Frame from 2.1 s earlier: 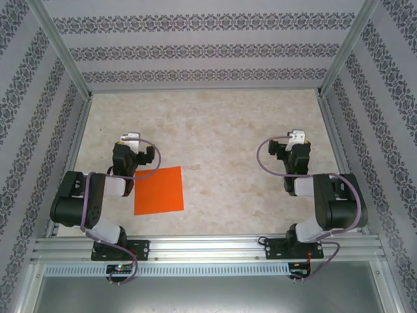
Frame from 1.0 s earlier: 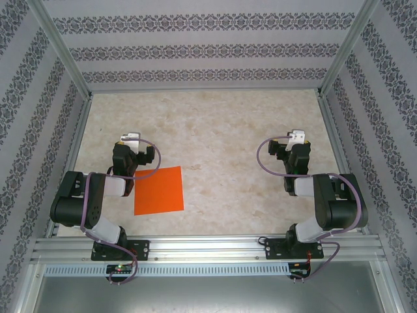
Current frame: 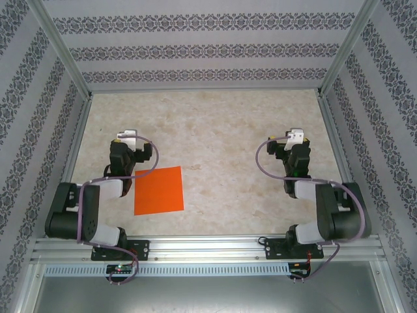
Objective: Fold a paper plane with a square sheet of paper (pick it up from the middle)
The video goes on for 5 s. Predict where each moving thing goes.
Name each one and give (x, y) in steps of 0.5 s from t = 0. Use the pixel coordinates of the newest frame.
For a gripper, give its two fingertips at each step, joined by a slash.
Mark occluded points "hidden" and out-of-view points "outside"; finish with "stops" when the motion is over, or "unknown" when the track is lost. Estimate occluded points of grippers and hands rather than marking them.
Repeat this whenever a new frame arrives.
orange square paper sheet: (158, 190) (158, 190) (158, 190) (158, 190) (158, 190) (158, 190) (175, 185) (207, 174) (217, 171) (218, 173) (218, 175)
robot's left gripper: (124, 141)/(146, 141) (113, 129)/(137, 123) (119, 145)/(139, 134) (124, 152)/(145, 143) (124, 157)/(146, 150) (104, 157)/(128, 149) (111, 162)/(135, 153) (126, 165)/(148, 157) (151, 168)/(169, 161) (171, 174)/(189, 169) (173, 167)/(191, 162)
robot's right gripper: (273, 136)/(296, 137) (265, 123)/(283, 130) (238, 150)/(253, 159) (219, 169)/(236, 174) (179, 171)/(196, 172) (156, 181)/(168, 182) (170, 182)/(182, 184) (208, 167)/(220, 170) (215, 159)/(226, 162) (207, 157)/(217, 161) (209, 160)/(220, 165)

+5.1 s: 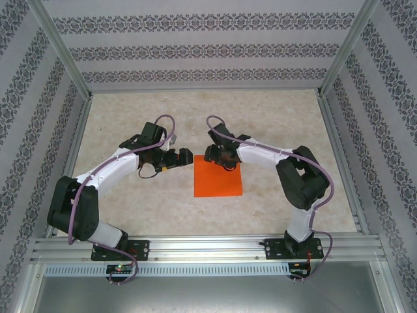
orange square paper sheet: (218, 175) (218, 175) (218, 175) (218, 175) (217, 175) (217, 175) (215, 174) (210, 170) (206, 168) (214, 174) (218, 177)
robot's right gripper: (209, 159)/(221, 163) (211, 169)/(230, 169) (208, 174)/(228, 173) (207, 176)/(226, 176) (206, 174)/(226, 174) (206, 175)/(224, 175) (208, 173)/(221, 174) (208, 166)/(216, 167) (205, 165)/(212, 168) (214, 174)/(224, 179) (221, 175)/(234, 181)

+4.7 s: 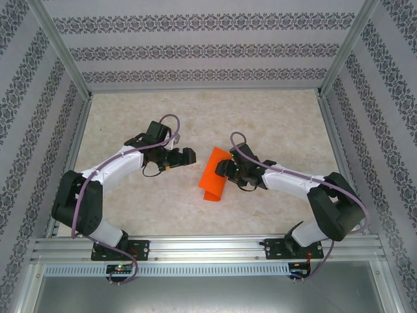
robot's left gripper: (176, 166)/(194, 161) (178, 167)/(196, 163) (178, 167)/(196, 163) (178, 167)/(196, 163) (178, 167)/(196, 163) (178, 167)/(196, 163) (179, 167)/(196, 163) (179, 168)/(196, 163) (179, 168)/(196, 163) (179, 168)/(196, 163) (189, 173)/(199, 170)
robot's right gripper: (218, 171)/(230, 177) (222, 178)/(234, 183) stops

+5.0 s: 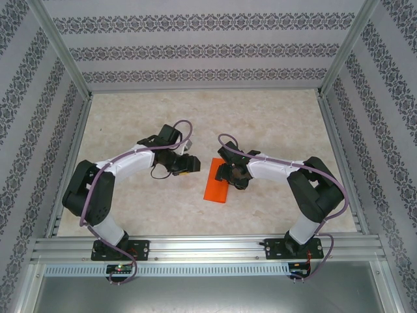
robot's left gripper: (190, 173)/(199, 170) (205, 175)/(206, 175) (210, 177)/(211, 177) stops
robot's right gripper: (221, 179)/(236, 185) (221, 179)/(236, 185) (221, 179)/(236, 185) (221, 180)/(236, 185) (222, 175)/(238, 182) (219, 176)/(220, 176) (222, 182)/(223, 183) (221, 184)/(223, 184) (220, 188)/(222, 188) (220, 189)/(222, 189) (220, 195)/(221, 196)

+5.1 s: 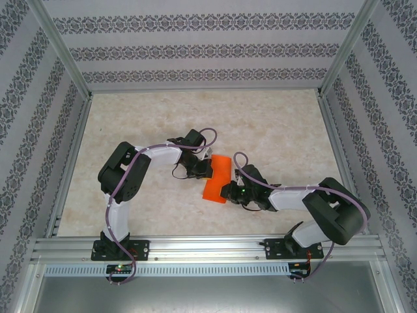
robot's right gripper: (220, 194)/(221, 195) (219, 200)/(220, 201) (221, 188)/(223, 189) (223, 176)/(224, 177) (223, 181)/(225, 182) (223, 174)/(225, 175) (222, 170)/(225, 171) (224, 170)/(226, 171) (225, 166)/(227, 167) (227, 158)/(230, 160) (229, 162)/(232, 164)

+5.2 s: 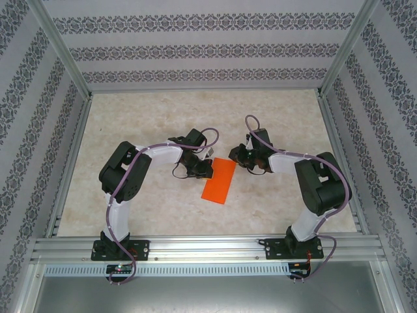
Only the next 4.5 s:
robot's left gripper: (210, 179)/(211, 179) (210, 179)/(211, 179) (210, 179)/(211, 179) (210, 179)/(211, 179) (210, 179)/(211, 179) (210, 179)/(211, 179) (210, 179)/(211, 179) (204, 170)/(212, 169) (203, 177)/(212, 173) (206, 181)/(214, 178)
robot's right gripper: (229, 157)/(232, 158) (230, 159)/(232, 161) (225, 164)/(227, 165) (221, 185)/(223, 186) (218, 186)/(221, 188) (216, 198)/(219, 200) (219, 202)/(222, 204) (232, 176)/(239, 181) (226, 175)/(234, 180) (228, 178)/(236, 183)

